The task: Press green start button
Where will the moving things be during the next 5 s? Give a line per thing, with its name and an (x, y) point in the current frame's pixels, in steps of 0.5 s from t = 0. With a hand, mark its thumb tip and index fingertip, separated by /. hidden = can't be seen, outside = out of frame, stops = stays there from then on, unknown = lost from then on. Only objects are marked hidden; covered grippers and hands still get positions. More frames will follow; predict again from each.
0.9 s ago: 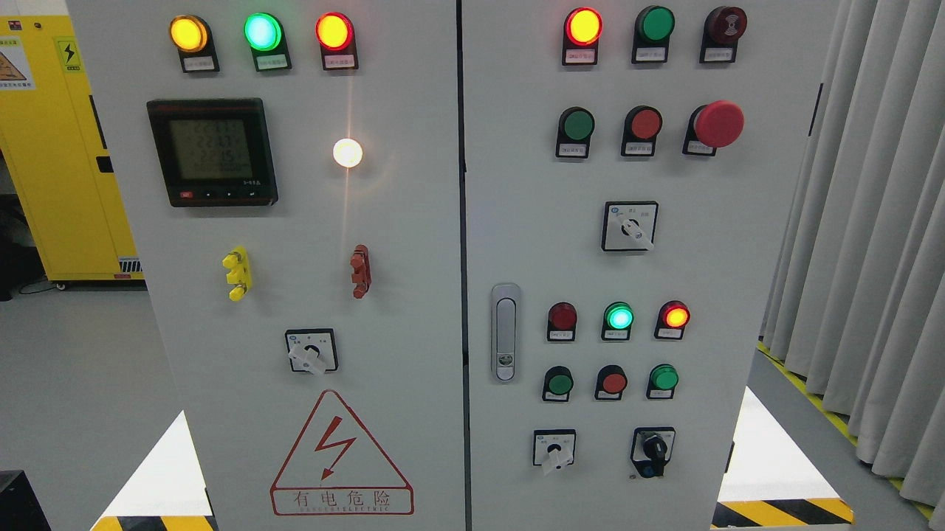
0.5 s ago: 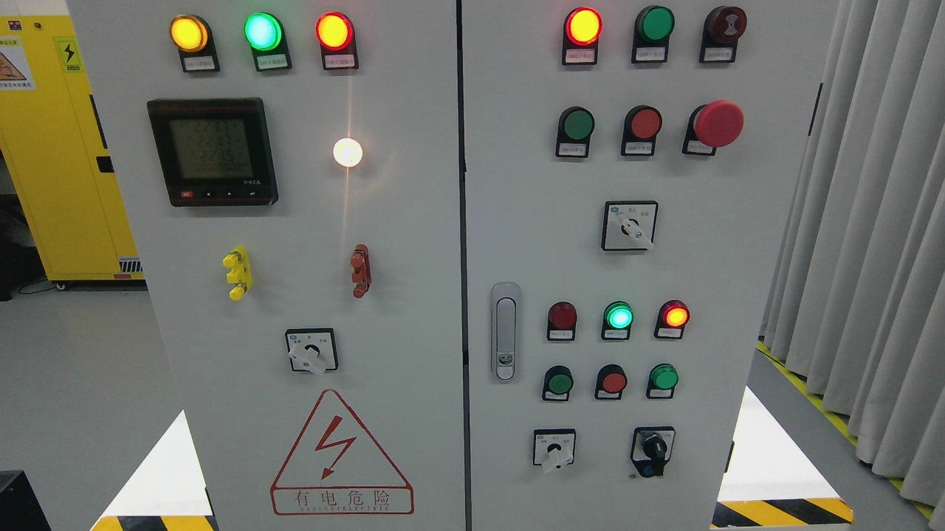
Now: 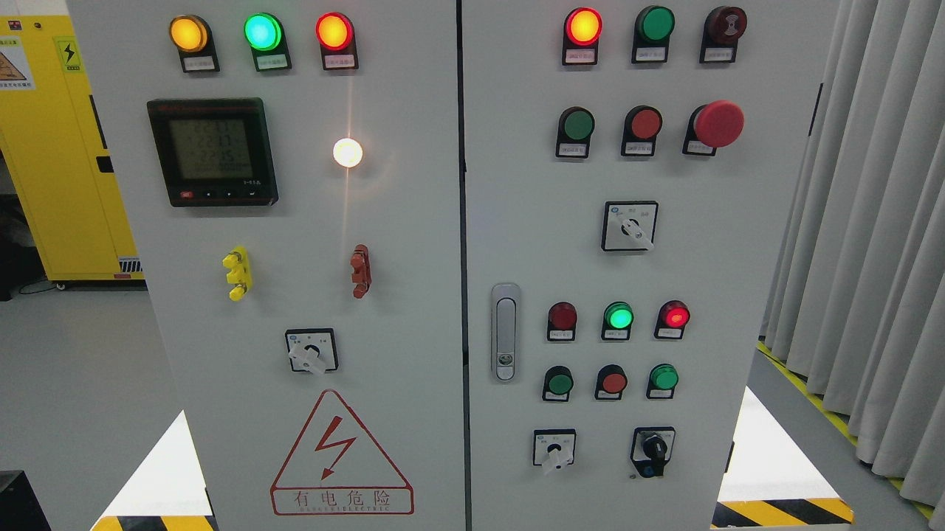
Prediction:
robot hand: outside outside (547, 524)/(551, 483) (543, 504)/(547, 425) (548, 479)/(553, 405) (553, 459)/(556, 389) (555, 453)/(559, 386) (556, 450)/(561, 386) (557, 450)/(560, 386) (563, 451)/(570, 386) (567, 469)/(573, 400)

